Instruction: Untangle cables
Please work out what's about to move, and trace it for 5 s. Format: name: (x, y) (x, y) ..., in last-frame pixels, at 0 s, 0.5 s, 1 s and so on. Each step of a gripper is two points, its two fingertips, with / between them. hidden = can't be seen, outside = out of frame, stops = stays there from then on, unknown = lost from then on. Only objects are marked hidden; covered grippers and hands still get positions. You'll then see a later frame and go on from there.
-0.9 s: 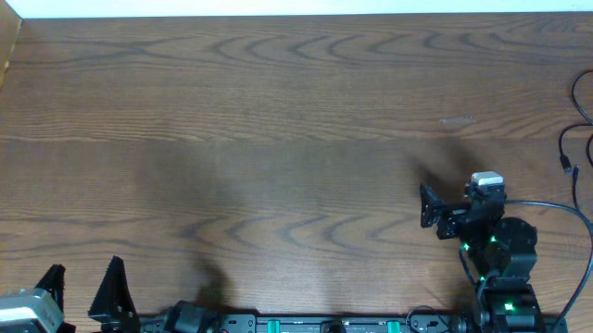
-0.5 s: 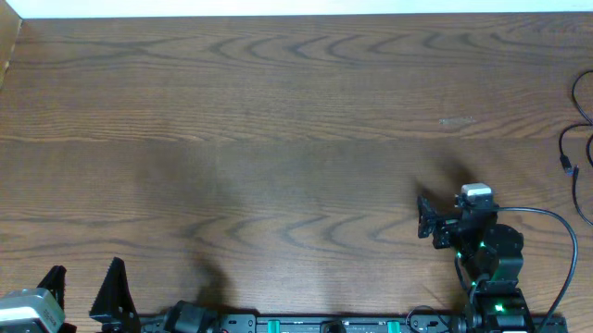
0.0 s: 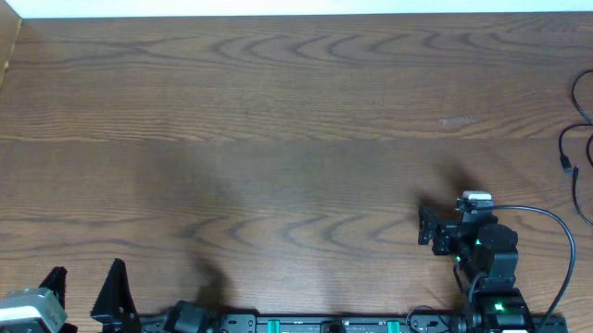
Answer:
robot's left gripper: (64, 267)/(119, 261) (64, 267)/(119, 261) (64, 267)/(119, 260) (60, 289)/(113, 282) (96, 292)/(136, 283) (172, 193)/(205, 188) (173, 192)/(205, 184) (176, 191)/(209, 186) stops
robot's right gripper: (421, 208)/(464, 208) (425, 200)/(469, 199) (436, 189)/(485, 186) stops

